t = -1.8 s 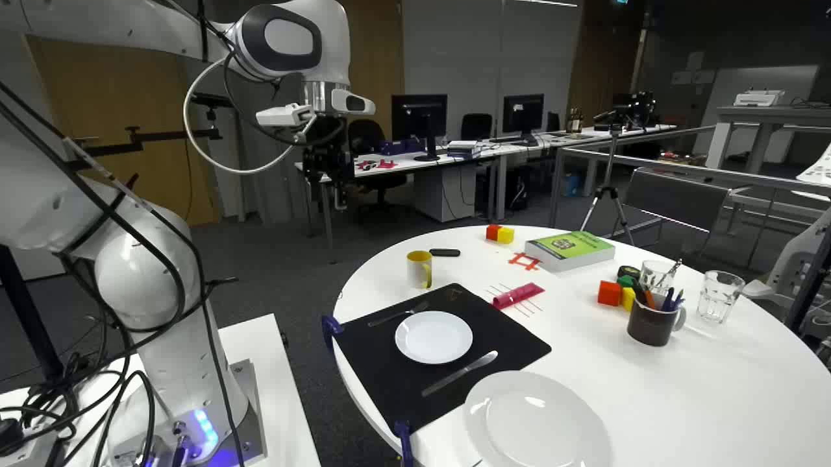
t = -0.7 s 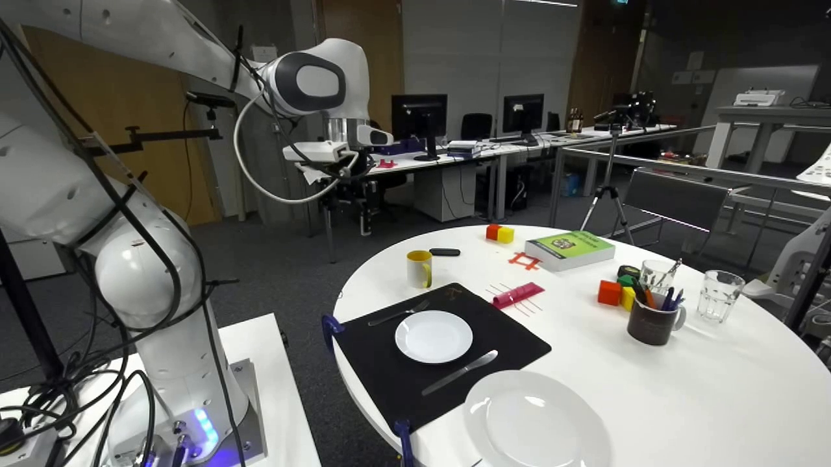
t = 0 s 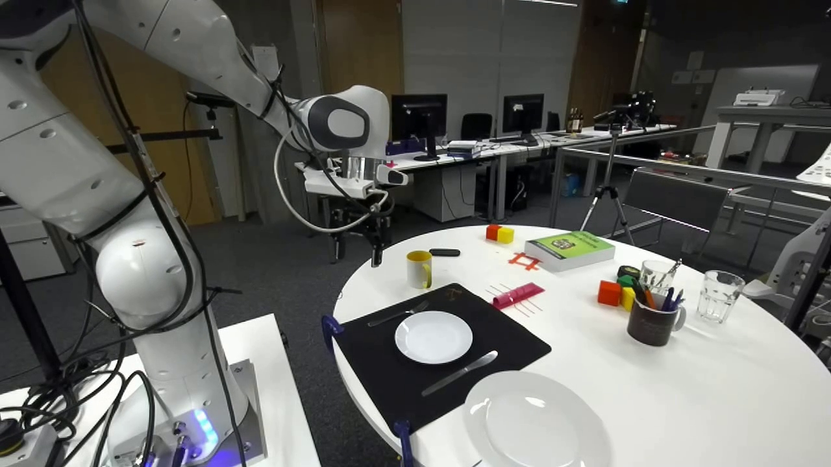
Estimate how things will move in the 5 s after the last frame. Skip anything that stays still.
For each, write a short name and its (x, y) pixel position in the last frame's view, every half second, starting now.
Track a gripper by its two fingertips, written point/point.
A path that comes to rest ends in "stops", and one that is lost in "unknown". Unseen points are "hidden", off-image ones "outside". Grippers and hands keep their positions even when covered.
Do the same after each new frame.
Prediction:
gripper: (376, 266)/(343, 259) (379, 267)/(345, 262) (385, 274)/(352, 271) (395, 275)/(364, 275) (393, 278)/(365, 283) (395, 283)/(371, 287) (397, 282)/(373, 287) (400, 283)/(375, 285) (400, 283)/(375, 285) (399, 279)/(376, 284) (402, 286)/(380, 293)

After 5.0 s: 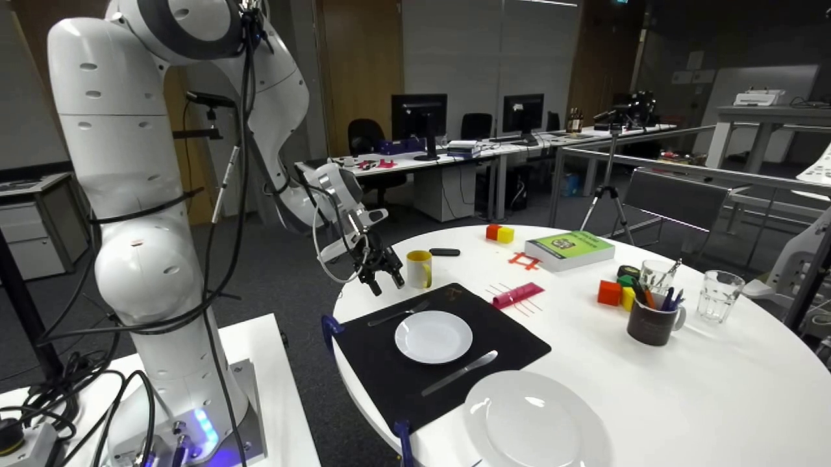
gripper: (402, 286)/(380, 293) (401, 298)/(380, 305) (405, 305)/(384, 313) (408, 310)/(388, 318) (411, 312)/(391, 322) (415, 315)/(394, 326) (417, 314)/(397, 327) (418, 315)/(399, 330) (418, 322)/(405, 332) (412, 328)/(411, 329) (413, 318)/(412, 319)

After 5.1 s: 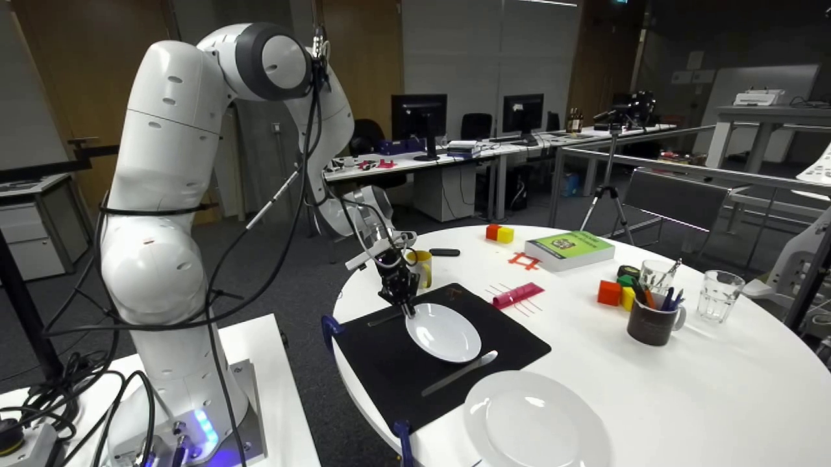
small white plate: (443, 332) (442, 316) (433, 294) (418, 274) (408, 265) (399, 258) (390, 254) (379, 255) (369, 260) (363, 269) (363, 273)
gripper: (412, 317)/(411, 318) (411, 303)/(410, 303) (403, 284)/(403, 285) (389, 265)/(388, 266) (378, 259)/(377, 260) (371, 252)/(370, 253) (362, 252)/(361, 253) (354, 252)/(353, 253) (342, 257)/(342, 257) (337, 266)/(337, 267) (338, 270)/(338, 271)

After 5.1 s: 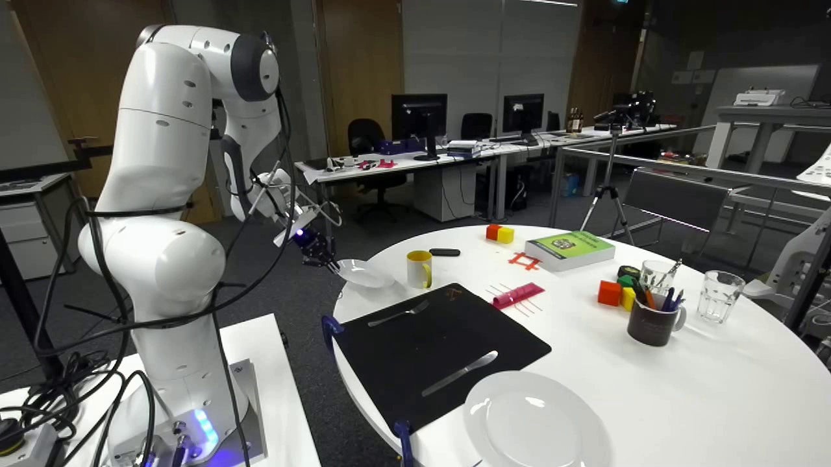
gripper: (339, 271)/(338, 271) (339, 277)/(339, 277) (340, 278)/(339, 279) (346, 274)/(332, 286) (347, 268)/(325, 286) (341, 263)/(318, 278) (348, 241)/(325, 253) (371, 222)/(348, 232) (395, 215)/(372, 220) (419, 218)/(397, 219) (441, 234)/(419, 229)

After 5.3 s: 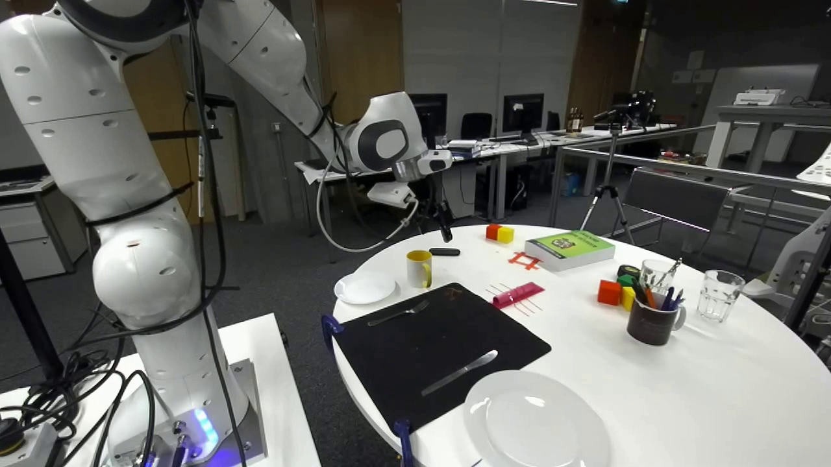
gripper: (449, 240)/(426, 233) (453, 246)/(431, 237) (453, 247)/(430, 237) (452, 248)/(430, 239) (473, 242)/(451, 232) (509, 254)/(484, 247) (514, 257)/(490, 258) (506, 260)/(485, 263) (501, 277)/(479, 281) (493, 293)/(472, 297) (493, 292)/(471, 296)

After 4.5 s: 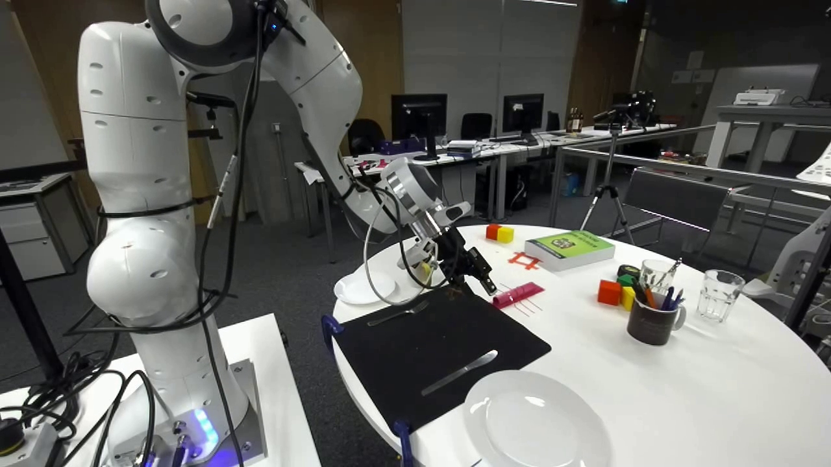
gripper: (493, 293)/(472, 297) (493, 292)/(471, 296) (489, 300)/(467, 304) (494, 322)/(472, 326) (500, 331)/(478, 337) (503, 347)/(481, 351) (504, 361)/(482, 364) (504, 371)/(481, 372) (507, 378)/(484, 379) (510, 379)/(486, 381) (510, 383)/(485, 386)

